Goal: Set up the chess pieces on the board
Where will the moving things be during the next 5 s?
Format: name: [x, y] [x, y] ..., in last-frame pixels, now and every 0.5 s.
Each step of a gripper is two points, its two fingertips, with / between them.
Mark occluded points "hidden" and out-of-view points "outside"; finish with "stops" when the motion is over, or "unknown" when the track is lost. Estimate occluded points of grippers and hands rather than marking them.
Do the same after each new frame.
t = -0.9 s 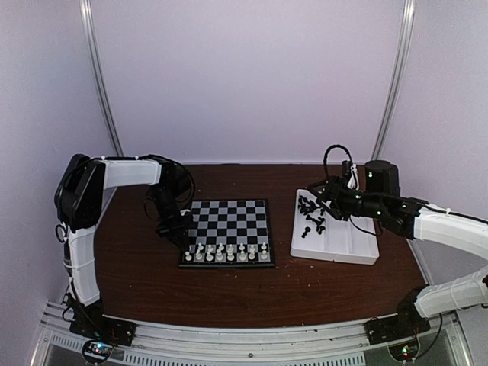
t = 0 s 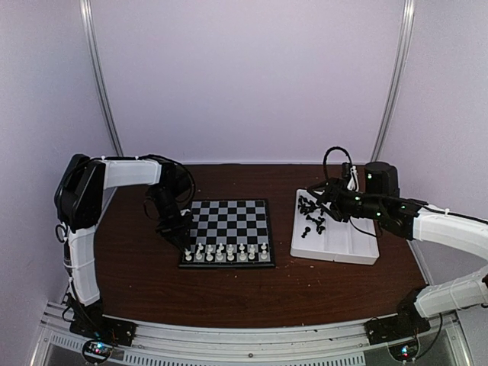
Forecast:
robot's left gripper: [184, 252]/[189, 251] [187, 251]/[189, 251] [187, 250]/[188, 249] [188, 247]/[189, 247] [185, 246]/[190, 245] [171, 205]/[176, 204] [129, 196]/[157, 195] [110, 208]/[139, 211] [102, 210]/[129, 211] [111, 212]/[136, 216] [113, 212]/[137, 214]
robot's right gripper: [308, 189]/[316, 201] [308, 189]/[317, 201] [309, 189]/[317, 201] [310, 189]/[318, 201] [310, 189]/[318, 201] [328, 178]/[339, 188] [356, 169]/[381, 179] [370, 192]/[400, 193] [366, 209]/[392, 209] [367, 197]/[393, 199] [366, 198]/[391, 199]

